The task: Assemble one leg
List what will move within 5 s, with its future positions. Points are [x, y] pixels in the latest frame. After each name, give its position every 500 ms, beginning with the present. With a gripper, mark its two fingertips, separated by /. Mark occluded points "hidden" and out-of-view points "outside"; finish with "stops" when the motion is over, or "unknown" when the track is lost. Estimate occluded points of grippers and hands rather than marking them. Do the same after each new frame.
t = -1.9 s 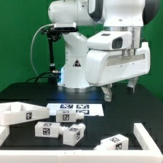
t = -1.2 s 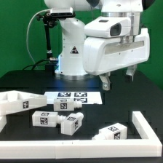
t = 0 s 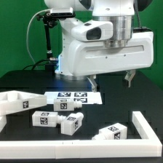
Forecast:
white table leg with tags: [112, 133] [112, 133] [112, 133] [112, 133] [112, 133] [112, 133] [113, 133] [116, 122] [116, 108] [120, 100] [130, 100]
gripper: [98, 91]/[123, 87] [99, 104]/[126, 101] [99, 106]/[127, 102] [103, 116]/[132, 116] [103, 117]/[131, 118] [102, 127]/[129, 131] [110, 128]/[121, 130] [107, 113]/[117, 115] [115, 106]/[125, 108] [118, 94]/[128, 95] [124, 95]/[134, 96]

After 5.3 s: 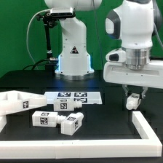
white table leg with tags: [72, 124] [72, 124] [72, 124] [72, 124] [72, 124] [72, 124] [72, 124] [72, 124] [72, 124] [77, 121] [87, 107]
gripper: [130, 96]/[139, 97] [131, 98]/[140, 99] [106, 89]/[128, 89] [98, 87]/[122, 87] [71, 104]/[94, 106] [68, 107]/[92, 108] [64, 115]/[87, 118] [67, 116]/[90, 120] [69, 118]/[89, 121] [75, 118]/[84, 119] [91, 92]/[101, 92]

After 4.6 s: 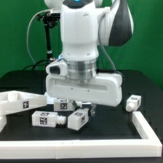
white table leg with tags: [78, 119] [89, 104] [101, 95] [107, 96] [107, 100] [108, 101] stops
gripper: [77, 115]/[87, 117] [94, 90]/[104, 91] [100, 89]/[109, 90] [105, 92]/[114, 93] [104, 97]/[113, 97] [102, 97]/[117, 98] [85, 82]/[105, 81] [81, 83]/[101, 81] [57, 76]/[77, 73] [52, 78]/[72, 75] [25, 80]/[45, 77]

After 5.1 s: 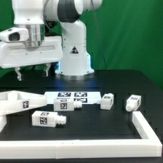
gripper: [23, 80]/[42, 77] [26, 80]/[44, 76] [21, 79]/[39, 77] [13, 75]/[32, 72] [11, 76]/[30, 73] outside/[21, 74] outside/[21, 75] outside/[7, 87] outside outside/[5, 93] outside/[24, 92]

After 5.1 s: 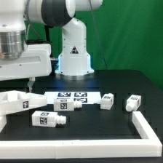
gripper: outside/[24, 92] outside/[24, 93] [2, 96]/[25, 96] outside/[19, 93] [2, 91]/[20, 93] [6, 94]/[23, 97] [9, 98]/[26, 101] outside/[10, 91] [1, 91]/[17, 94] [7, 100]/[24, 104] [11, 103]/[27, 107]

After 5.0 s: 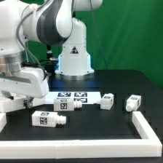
white square tabletop: [11, 100] [7, 100] [5, 98] [14, 90] [23, 83] [35, 83] [48, 86] [53, 89] [70, 96] [74, 99] [80, 105]
gripper: [11, 103]/[27, 107] [16, 104]/[21, 105] [15, 103]/[17, 104] [16, 92]/[17, 93] [24, 89]/[25, 89] [26, 89]/[26, 90] [38, 95]/[38, 96] [38, 96]/[38, 97] [46, 102]/[45, 103] [47, 103]/[46, 104] [54, 109]/[52, 110]

